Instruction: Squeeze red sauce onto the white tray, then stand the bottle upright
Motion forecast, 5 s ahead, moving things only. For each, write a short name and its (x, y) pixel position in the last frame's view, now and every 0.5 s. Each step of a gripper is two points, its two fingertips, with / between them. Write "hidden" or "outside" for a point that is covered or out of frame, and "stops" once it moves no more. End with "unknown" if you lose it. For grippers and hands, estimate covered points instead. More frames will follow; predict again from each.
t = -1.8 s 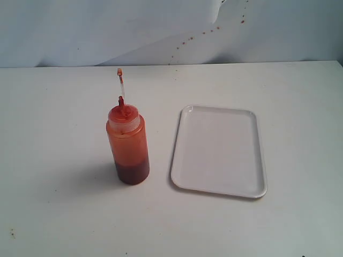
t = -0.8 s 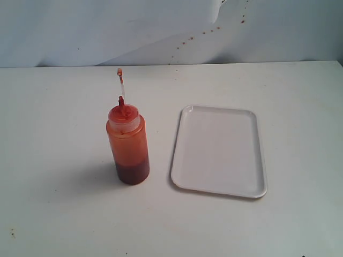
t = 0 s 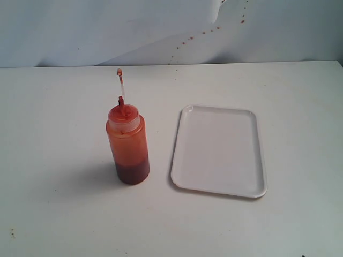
robot's left gripper: outside outside outside outside outside outside outside (69, 144)/(69, 144) (97, 164)/(97, 164) (101, 175)/(101, 175) (83, 176)/(83, 176)

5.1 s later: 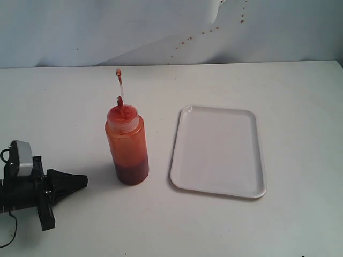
red sauce squeeze bottle: (128, 144) (128, 144) (128, 144) (128, 144) (128, 144) (128, 144) (128, 143) (127, 138) (130, 134) (132, 131) (133, 130)
robot's left gripper: (88, 180)/(88, 180) (91, 183)/(91, 183) (91, 160)/(108, 183) (93, 159)/(110, 184) (92, 153)/(109, 182) (97, 148)/(111, 181) (123, 137)/(134, 175) (123, 138)/(136, 172) (139, 133)/(150, 168) (144, 130)/(158, 163) (145, 134)/(155, 156)

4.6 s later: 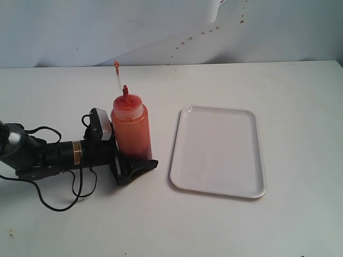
red sauce squeeze bottle: (132, 131) (134, 130) (135, 129) (137, 129) (138, 130) (138, 132) (140, 129) (138, 121) (121, 99) (131, 108) (136, 111)
robot's left gripper: (144, 130)/(158, 162) (145, 135)/(155, 156) (146, 135)/(156, 157) (146, 135)/(156, 157) (148, 134)/(156, 158) (149, 136)/(156, 160) (149, 134)/(154, 162) (145, 126)/(150, 154) (112, 107)/(124, 132) (114, 107)/(124, 135) (115, 103)/(122, 132)

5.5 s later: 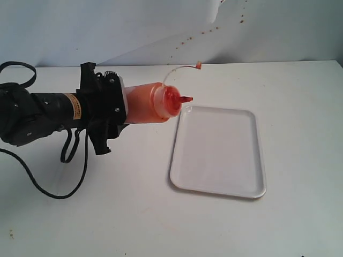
red sauce squeeze bottle: (145, 104) (149, 103) (152, 99) (152, 92) (153, 79) (160, 61) (168, 69) (181, 74) (194, 77) stops
robot's left gripper: (123, 91)/(129, 123) (128, 90)/(129, 122) (130, 65)/(132, 98) (134, 53)/(133, 86) (136, 31)/(137, 64) (142, 9)/(142, 43) (157, 26)/(151, 53) (187, 22)/(176, 46) (197, 29)/(180, 45) stops
robot's right gripper: outside outside outside outside outside outside outside outside (330, 122)/(330, 122) (258, 83)/(260, 82) (213, 87)/(259, 68)

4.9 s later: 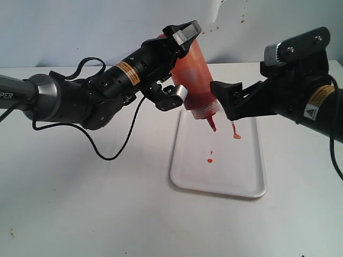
red sauce squeeze bottle: (194, 76) (194, 76) (194, 76) (194, 76) (194, 77) (194, 77) (194, 78) (194, 79) (193, 79) (193, 75) (187, 77)
robot's left gripper: (197, 26)/(181, 42) (197, 26)/(181, 42) (198, 26)/(181, 42) (198, 27)/(180, 42) (198, 27)/(181, 42) (198, 27)/(181, 42) (200, 28)/(182, 43) (199, 29)/(182, 44) (199, 29)/(182, 44) (198, 28)/(181, 43) (185, 18)/(171, 39)
robot's right gripper: (214, 87)/(260, 67) (207, 95)/(251, 78) (190, 86)/(230, 72) (175, 91)/(206, 78) (178, 92)/(203, 81) (178, 92)/(202, 81) (170, 92)/(207, 76) (174, 93)/(197, 82) (174, 93)/(197, 82) (175, 90)/(213, 72) (197, 79)/(235, 58)

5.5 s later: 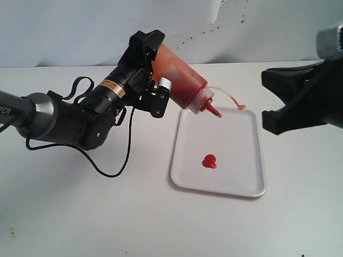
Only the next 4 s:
red sauce squeeze bottle: (178, 79) (144, 80) (110, 81) (79, 83) (66, 91) (70, 108) (78, 128) (85, 147) (88, 157)
robot's left gripper: (160, 35)/(156, 60) (130, 64)/(149, 90) (112, 95)/(139, 108) (95, 107)/(113, 121) (85, 113)/(102, 129) (88, 116)/(103, 134) (96, 130)/(108, 152) (107, 168)/(111, 196) (108, 172)/(112, 200)
robot's right gripper: (268, 75)/(268, 75) (314, 96)/(314, 96) (324, 104)/(324, 104) (325, 111)/(325, 111) (319, 121)/(319, 121) (309, 114)/(309, 114) stops

